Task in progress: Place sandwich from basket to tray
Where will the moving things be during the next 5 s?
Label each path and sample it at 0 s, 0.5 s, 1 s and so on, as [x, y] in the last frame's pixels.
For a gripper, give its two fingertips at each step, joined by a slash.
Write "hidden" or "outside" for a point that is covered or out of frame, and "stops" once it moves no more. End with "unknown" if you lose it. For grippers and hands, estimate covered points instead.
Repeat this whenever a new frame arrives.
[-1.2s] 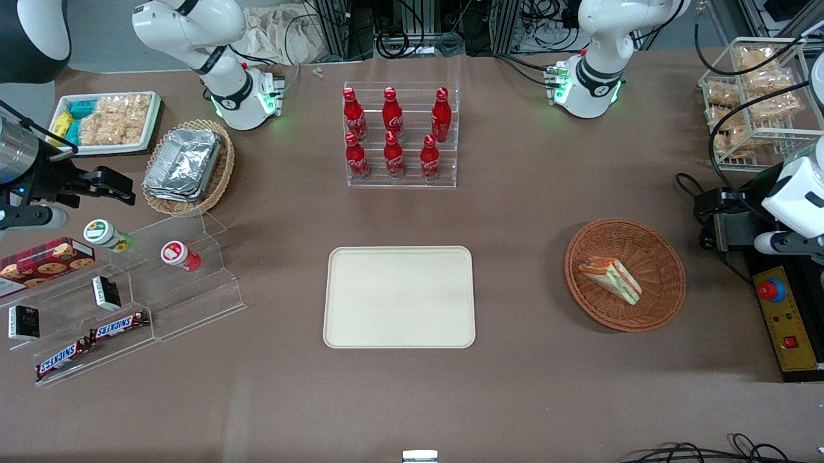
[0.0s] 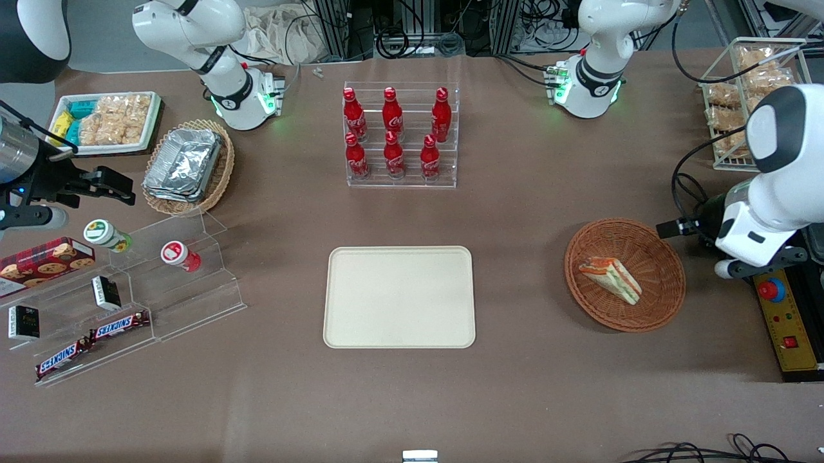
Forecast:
wrapped triangular sandwich: [612, 278] [612, 278] [612, 278] [612, 278] [614, 275] [627, 259] [607, 250] [527, 265] [480, 288] hidden hidden
gripper: [662, 239]/[703, 228] [638, 275]/[666, 251] [619, 285]/[640, 259] [609, 290]/[628, 266] [614, 286]/[624, 273] [633, 265]/[638, 260] [631, 251]/[636, 247] [515, 256]/[521, 255] [458, 287]/[464, 288] [450, 288]/[457, 289] [443, 275]/[476, 276]

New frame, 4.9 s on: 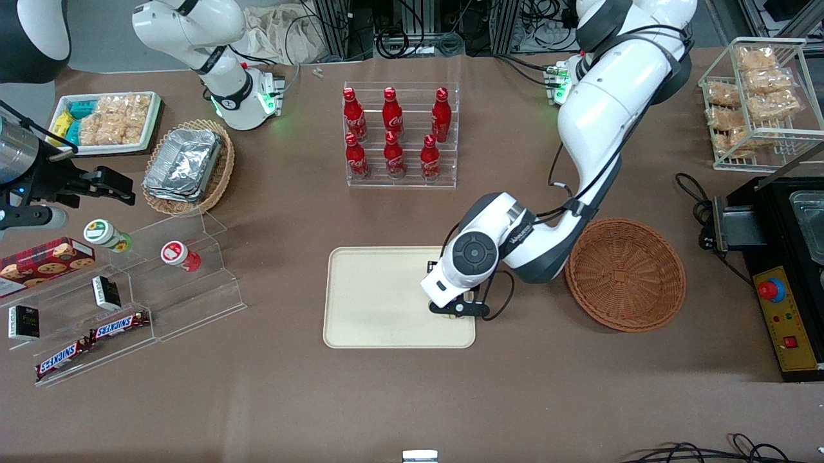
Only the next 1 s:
gripper: [442, 277]/[471, 278] [501, 263]/[546, 261] [601, 237]/[654, 235]

